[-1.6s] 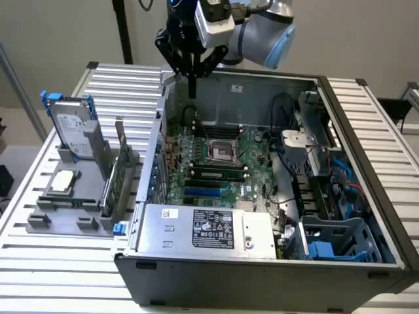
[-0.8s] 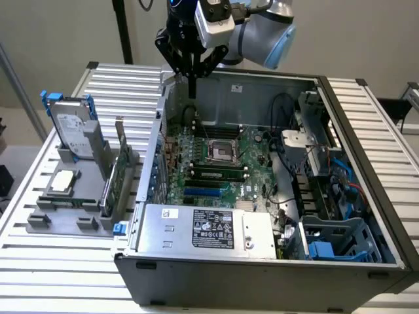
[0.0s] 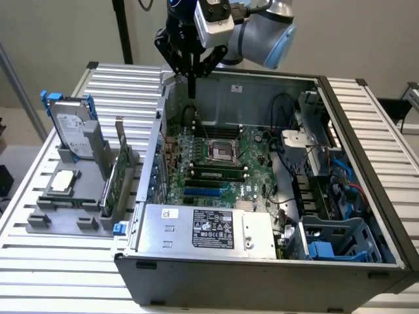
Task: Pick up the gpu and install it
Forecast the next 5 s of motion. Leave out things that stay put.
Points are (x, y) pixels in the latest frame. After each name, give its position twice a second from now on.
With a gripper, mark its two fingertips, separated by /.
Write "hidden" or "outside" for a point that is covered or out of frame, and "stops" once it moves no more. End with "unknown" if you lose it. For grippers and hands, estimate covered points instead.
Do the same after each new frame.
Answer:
black robot gripper: (190, 97)/(194, 97) (179, 99)/(183, 99) (167, 101)/(171, 101) (156, 103)/(160, 103) (145, 104)/(149, 104) (132, 105)/(136, 105) (119, 105)/(123, 106) (109, 106)/(113, 106) (100, 107)/(104, 107) stops

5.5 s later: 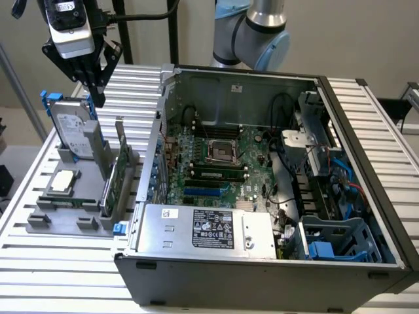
black robot gripper: (98, 107)/(101, 107) (93, 107)/(99, 107) (88, 106)/(101, 107) (84, 105)/(105, 107) (84, 109)/(105, 111) (86, 116)/(106, 118) (87, 122)/(107, 124) (88, 127)/(108, 130) (89, 131)/(109, 134) (91, 136)/(110, 138) (93, 141)/(111, 143)

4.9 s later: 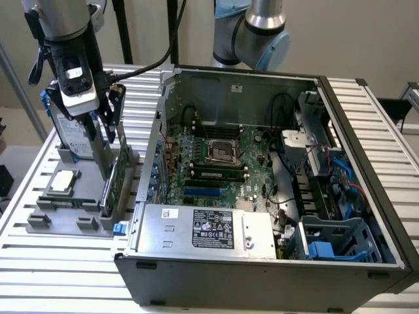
black robot gripper: (92, 140)/(111, 143) (94, 144)/(112, 146) (95, 148)/(114, 151) (97, 154)/(115, 156) (98, 158)/(116, 160) (100, 162)/(117, 164) (100, 165)/(118, 168) (102, 169)/(119, 171) (103, 172)/(120, 175) (104, 175)/(120, 177) (105, 177)/(120, 179)

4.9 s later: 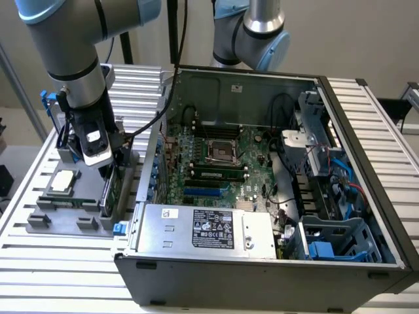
black robot gripper: (105, 177)/(120, 179) (106, 177)/(120, 179) (107, 177)/(119, 179) (109, 178)/(118, 179) (109, 178)/(118, 179) (109, 178)/(118, 179) (109, 178)/(118, 179) (109, 178)/(118, 179) (109, 177)/(118, 178) (108, 173)/(116, 174) (106, 169)/(115, 170)

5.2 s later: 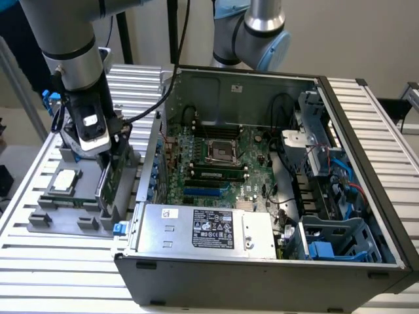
green graphics card: (113, 167) (110, 159) (108, 151) (106, 142) (104, 133) (103, 125) (102, 121) (102, 120) (102, 119) (106, 114) (111, 107)
black robot gripper: (105, 167)/(115, 169) (102, 159)/(112, 161) (100, 151)/(110, 153) (97, 140)/(108, 142) (96, 130)/(106, 132) (95, 119)/(106, 120) (94, 114)/(105, 115) (94, 113)/(105, 114) (94, 112)/(105, 113) (98, 106)/(109, 107) (104, 96)/(116, 97)

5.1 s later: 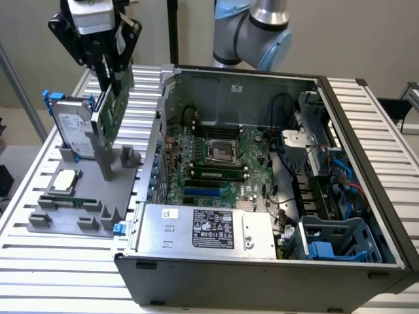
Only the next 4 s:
green graphics card: (113, 105) (124, 103) (135, 100) (147, 98) (158, 95) (171, 94) (184, 94) (198, 95) (212, 96)
black robot gripper: (105, 94)/(117, 96) (118, 92)/(130, 93) (130, 89)/(142, 90) (142, 87)/(154, 87) (155, 84)/(167, 85) (168, 83)/(179, 84) (181, 84)/(192, 85) (194, 84)/(206, 86) (206, 85)/(219, 87)

